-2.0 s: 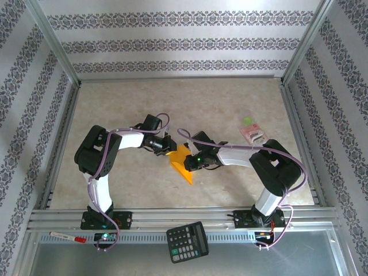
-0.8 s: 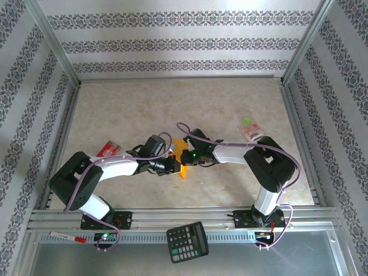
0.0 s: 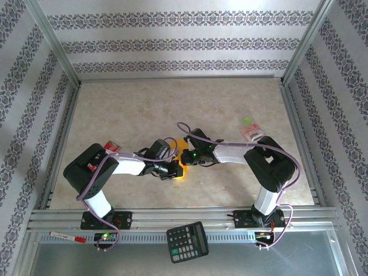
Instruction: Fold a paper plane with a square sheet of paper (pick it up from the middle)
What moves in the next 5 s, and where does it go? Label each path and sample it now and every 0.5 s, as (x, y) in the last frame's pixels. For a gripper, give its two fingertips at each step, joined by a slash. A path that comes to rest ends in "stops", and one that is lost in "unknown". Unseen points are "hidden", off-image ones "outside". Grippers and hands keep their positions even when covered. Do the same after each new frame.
robot's left gripper: (184, 176)/(184, 176) (184, 178)/(184, 178) (185, 176)/(185, 176) (185, 173)/(185, 173) (182, 168)/(182, 168) (181, 170)/(181, 170) (183, 172)/(183, 172) (180, 166)/(180, 166) (179, 165)/(179, 165) (178, 163)/(179, 163) (177, 163)/(177, 163)

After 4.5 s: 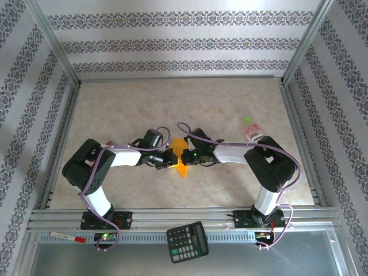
robot's right gripper: (184, 160)/(184, 160) (184, 161)/(184, 161) (186, 161)/(188, 161) (182, 169)/(184, 169) (178, 174)/(178, 174) (179, 176)/(179, 176) (181, 179)/(181, 179) (180, 174)/(180, 174) stops

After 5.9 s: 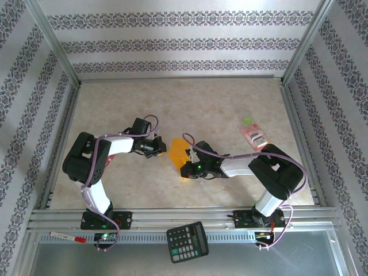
robot's left gripper: (167, 151)/(167, 151) (178, 162)/(178, 162) (178, 161)/(178, 161) (176, 159)/(177, 158) (163, 150)/(168, 148) (162, 154)/(168, 152) (163, 156)/(170, 154) (167, 157)/(173, 154) (168, 156)/(173, 154) (169, 155)/(174, 153) (172, 154)/(173, 154)
robot's right gripper: (181, 175)/(181, 175) (182, 175)/(182, 175) (184, 177)/(184, 177) (196, 177)/(196, 177) (183, 161)/(188, 161) (185, 159)/(192, 160) (188, 158)/(188, 158) stops

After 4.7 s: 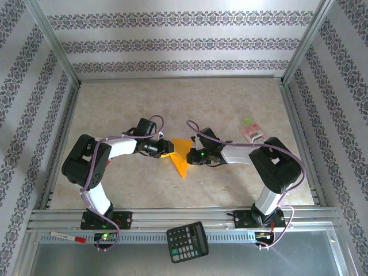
orange folded paper: (181, 155) (180, 156) (174, 158) stops
robot's left gripper: (171, 154)/(175, 152) (171, 155)/(171, 155) (166, 158)/(166, 157) (166, 156)/(166, 156) (167, 156)/(167, 155) (168, 156)/(168, 156) (168, 156)/(168, 156) (168, 157)/(169, 157) (169, 157)/(169, 157) (165, 155)/(169, 150) (162, 154)/(165, 151)
robot's right gripper: (188, 161)/(188, 161) (187, 160)/(188, 160) (181, 158)/(187, 156) (173, 170)/(180, 166) (172, 171)/(179, 166) (174, 167)/(181, 163) (176, 167)/(181, 164) (178, 166)/(181, 163) (180, 164)/(180, 164) (182, 166)/(183, 166) (180, 167)/(180, 167)

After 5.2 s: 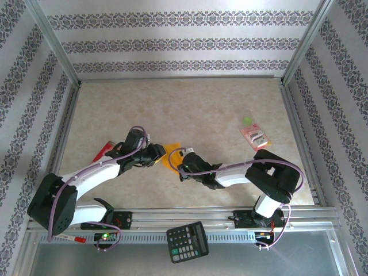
robot's left gripper: (162, 156)/(166, 153) (163, 162)/(168, 159) (171, 157)/(173, 156) (175, 156)/(176, 156) stops

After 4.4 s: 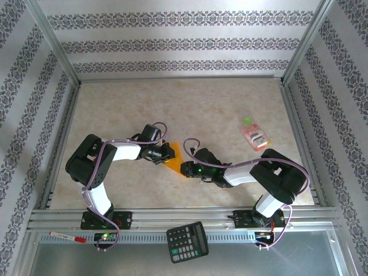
robot's right gripper: (181, 168)/(183, 168) (179, 165)/(181, 165) (179, 168)/(179, 168) (179, 170)/(179, 170) (183, 168)/(183, 168) (188, 166)/(188, 166) (188, 168)/(188, 168) (188, 169)/(188, 169) (188, 169)/(188, 169) (186, 168)/(188, 168) (190, 172)/(190, 172)

